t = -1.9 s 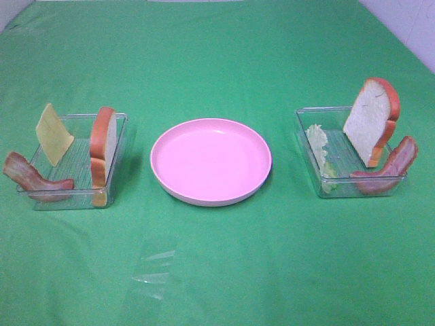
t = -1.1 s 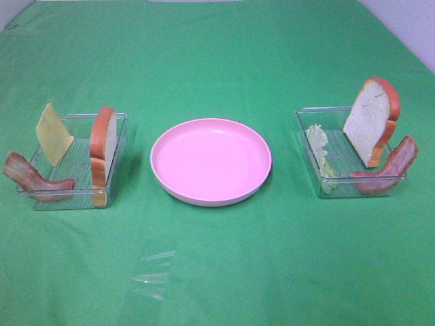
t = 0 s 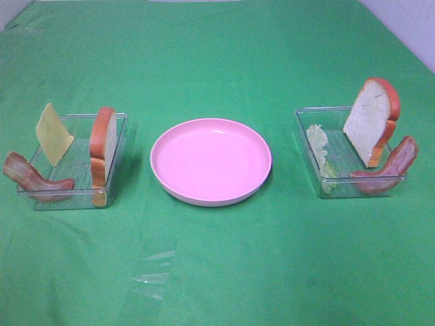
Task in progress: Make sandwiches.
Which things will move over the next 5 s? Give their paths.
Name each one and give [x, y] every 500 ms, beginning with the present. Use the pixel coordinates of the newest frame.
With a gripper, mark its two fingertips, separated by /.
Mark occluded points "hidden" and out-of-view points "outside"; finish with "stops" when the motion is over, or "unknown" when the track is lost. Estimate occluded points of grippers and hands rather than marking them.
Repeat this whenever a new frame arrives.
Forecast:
white bread slice: [372, 121] [372, 121] [372, 121] [372, 121] [369, 122] [367, 119] [378, 77] [355, 44] [249, 54] [195, 114] [205, 139]
right gripper: outside [400, 58]/[434, 64] [371, 87]/[421, 94] [356, 109]/[402, 115] [361, 113]/[387, 114] [369, 110]/[377, 107] [381, 67]/[389, 64] [362, 29]/[370, 27] [256, 41]/[264, 39] [197, 104]/[205, 101] [206, 129]/[213, 126]

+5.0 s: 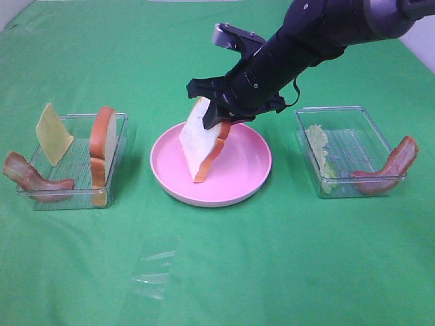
white bread slice: [205, 139] [205, 140] [213, 144] [218, 149] [220, 154] [222, 158] stops
pale green lettuce leaf: [322, 158] [322, 158] [322, 158] [322, 158] [322, 158] [322, 158] [322, 158] [322, 158] [323, 158] [320, 106] [308, 74]
right gripper: [206, 129]/[213, 126] [205, 130]/[213, 127] [202, 134]/[237, 130] [222, 122]/[274, 116] [259, 99]/[313, 88] [296, 76]/[352, 63] [302, 127]/[358, 115] [298, 158]/[347, 148] [319, 153]/[326, 150] [322, 101]/[327, 98] [312, 68]/[317, 66]

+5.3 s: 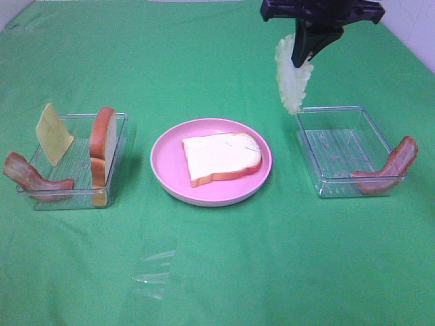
pale green lettuce leaf: [293, 73] [201, 113] [190, 139] [211, 148] [219, 152] [222, 156] stops
right gripper: [297, 67]/[302, 65] [204, 108]/[210, 104] [192, 132]/[198, 130] [220, 139]/[225, 136] [210, 139]/[243, 129] [211, 102]/[261, 84] [293, 37]/[353, 24] [363, 78]/[411, 73] [391, 134]/[434, 135] [378, 151]/[434, 156] [376, 154]/[432, 162]

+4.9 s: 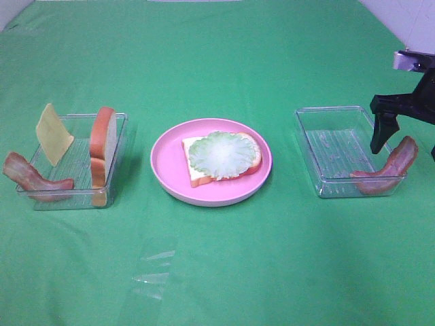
pink bacon strip: [389, 170] [389, 170] [388, 172] [382, 135] [335, 76] [230, 95] [186, 129] [190, 141] [204, 145] [215, 149] [217, 150]
right gripper: [374, 153]/[434, 162] [381, 155]/[425, 162] [397, 157]/[407, 157] [389, 119]/[394, 119] [340, 58]/[345, 57] [236, 78]/[241, 77] [189, 114]/[195, 112] [196, 126]/[201, 124] [215, 130]/[220, 128] [231, 134]/[236, 132] [228, 135]/[244, 129]

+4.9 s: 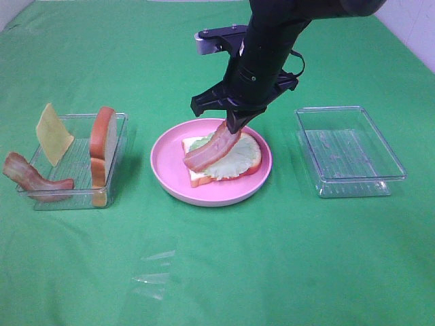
pink bacon strip: [215, 149] [222, 155] stops
right gripper: [231, 133]/[236, 131] [219, 141]/[266, 122] [259, 104]/[316, 75] outside outside outside outside outside outside outside outside

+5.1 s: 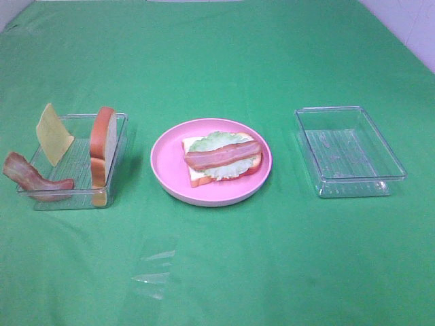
brownish bacon strip: [35, 181] [35, 181] [35, 181] [35, 181] [35, 181] [35, 181] [35, 181] [35, 181] [37, 175] [40, 132] [42, 52]
left gripper: outside outside outside [7, 134]/[0, 139] [29, 158]/[0, 163] [39, 170]/[0, 176] [32, 171]/[1, 175] [16, 172]/[10, 173] [18, 163]/[13, 164] [20, 156]/[15, 157] outside

